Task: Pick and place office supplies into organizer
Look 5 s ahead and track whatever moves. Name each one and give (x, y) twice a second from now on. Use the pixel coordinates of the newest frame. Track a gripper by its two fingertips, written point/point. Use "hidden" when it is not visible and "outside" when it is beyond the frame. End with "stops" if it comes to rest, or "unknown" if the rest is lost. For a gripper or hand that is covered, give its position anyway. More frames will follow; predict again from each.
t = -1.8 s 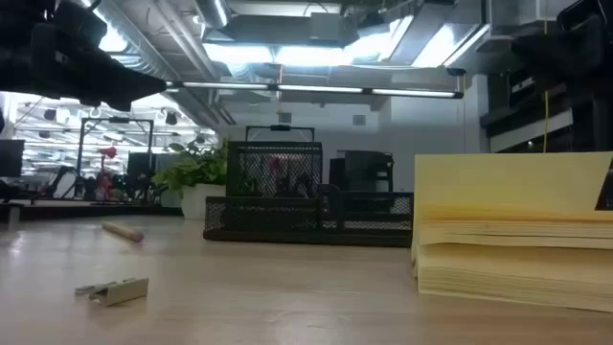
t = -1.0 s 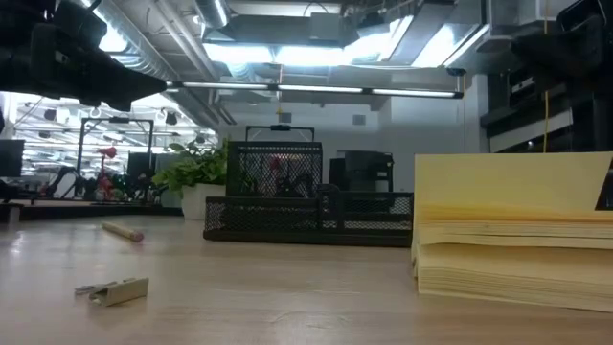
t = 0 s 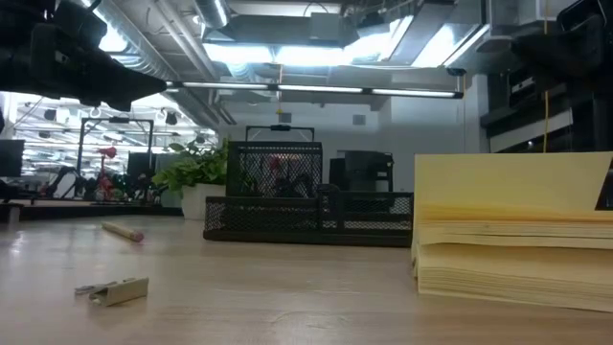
robot's right gripper: (519, 41)/(516, 43) (519, 41)/(516, 44) (519, 41)/(516, 43) (519, 41)/(516, 43) (519, 41)/(516, 43) (519, 41)/(516, 44) (519, 41)/(516, 43) (519, 41)/(516, 43) (519, 43)/(516, 46) (523, 16)/(519, 19) (483, 25)/(482, 27)

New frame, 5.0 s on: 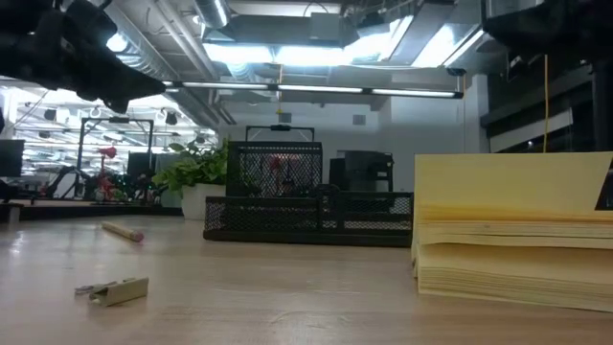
robot's left gripper: (165, 89)/(165, 89) (199, 89)/(199, 89) (210, 112)/(210, 112) stops
robot's right gripper: (483, 25)/(482, 27) (433, 87)/(433, 89) (421, 113)/(422, 114) (424, 165)/(428, 166) (426, 198)/(435, 198) (421, 210)/(432, 211) (427, 228)/(438, 227) stops

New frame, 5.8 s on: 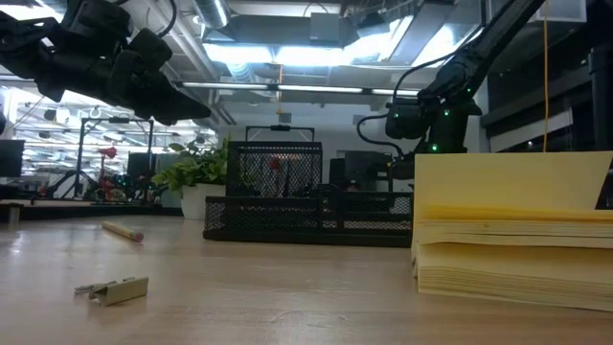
yellow pencil: hidden hidden hidden hidden hidden (414, 205) (400, 192) (377, 169) (351, 134) (322, 90) (294, 56)
robot's right gripper: (426, 230)/(434, 230) (427, 230)/(433, 230) (430, 230)/(433, 230) (430, 230)/(432, 230) (430, 230)/(431, 230) (410, 212)/(411, 212) (390, 196)/(392, 197) (359, 170)/(360, 171) (328, 127)/(329, 128) (301, 76)/(301, 77) (272, 28)/(272, 30)

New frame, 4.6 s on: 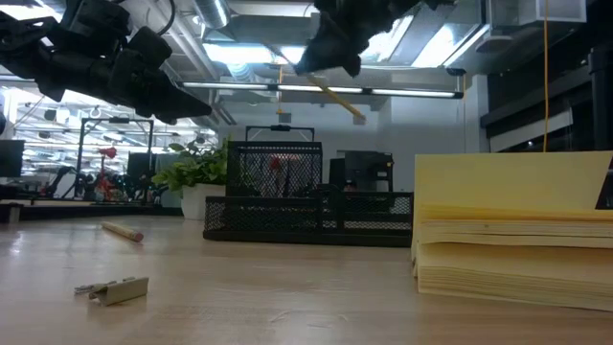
yellow pencil: (316, 81) (288, 50) (285, 52) (285, 61) (276, 81) (271, 107) (272, 127) (269, 155) (267, 172) stops
robot's left gripper: (211, 110)/(211, 110) (211, 110)/(211, 110) (211, 110)/(211, 110) (211, 108)/(211, 107) (211, 107)/(211, 107) (211, 107)/(211, 107) (211, 108)/(211, 107) (211, 108)/(211, 107) (211, 109)/(211, 109) (204, 132)/(203, 131) (189, 137)/(189, 136)
robot's right gripper: (293, 64)/(294, 66) (269, 27)/(269, 30) (270, 21)/(270, 24) (281, 30)/(282, 32) (267, 62)/(268, 65) (263, 87)/(264, 90) (264, 105)/(265, 108) (264, 107)/(267, 112) (274, 91)/(277, 95) (322, 73)/(322, 74) (329, 87)/(329, 87)

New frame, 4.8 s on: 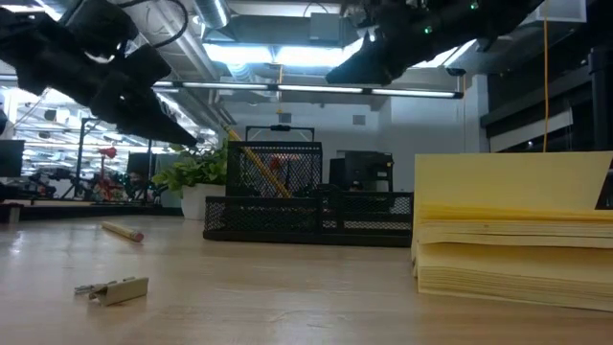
robot's left gripper: (196, 142)/(196, 142) (181, 126)/(180, 125) (166, 132)/(166, 131) (118, 147)/(118, 147) (41, 152)/(41, 152) outside outside outside outside outside (33, 243)/outside
robot's right gripper: (327, 81)/(327, 81) (330, 90)/(330, 90) (330, 90)/(330, 90) (329, 89)/(329, 89) (333, 96)/(334, 97) (334, 97)/(334, 98) (334, 92)/(334, 93) stops

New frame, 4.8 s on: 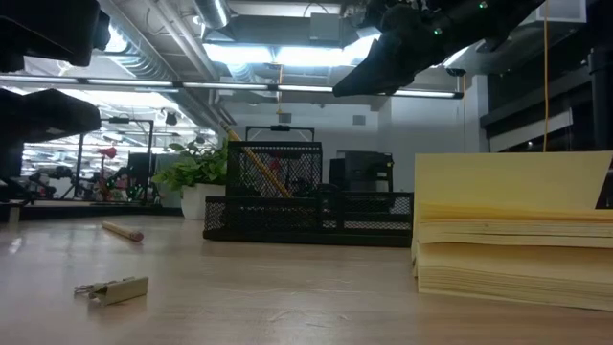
blue eraser: hidden (170, 202) (201, 181) (238, 163) (252, 171) (262, 181) (263, 201) (262, 222) stops
robot's left gripper: outside (121, 216)/(104, 226) (211, 184)/(207, 192) (252, 155)/(252, 161) (255, 174)/(255, 179) (259, 178)/(258, 183) (257, 186)/(255, 191) (258, 175)/(254, 181) (221, 86)/(217, 86) (185, 100)/(185, 100) (176, 115)/(176, 115)
robot's right gripper: (334, 91)/(334, 92) (334, 91)/(334, 92) (336, 94)/(336, 95) (339, 101)/(340, 102) (340, 102)/(340, 102) (340, 102)/(340, 102) (340, 102)/(340, 102) (340, 102)/(340, 102) (341, 102)/(341, 103) (347, 109)/(347, 110) (361, 130)/(361, 130)

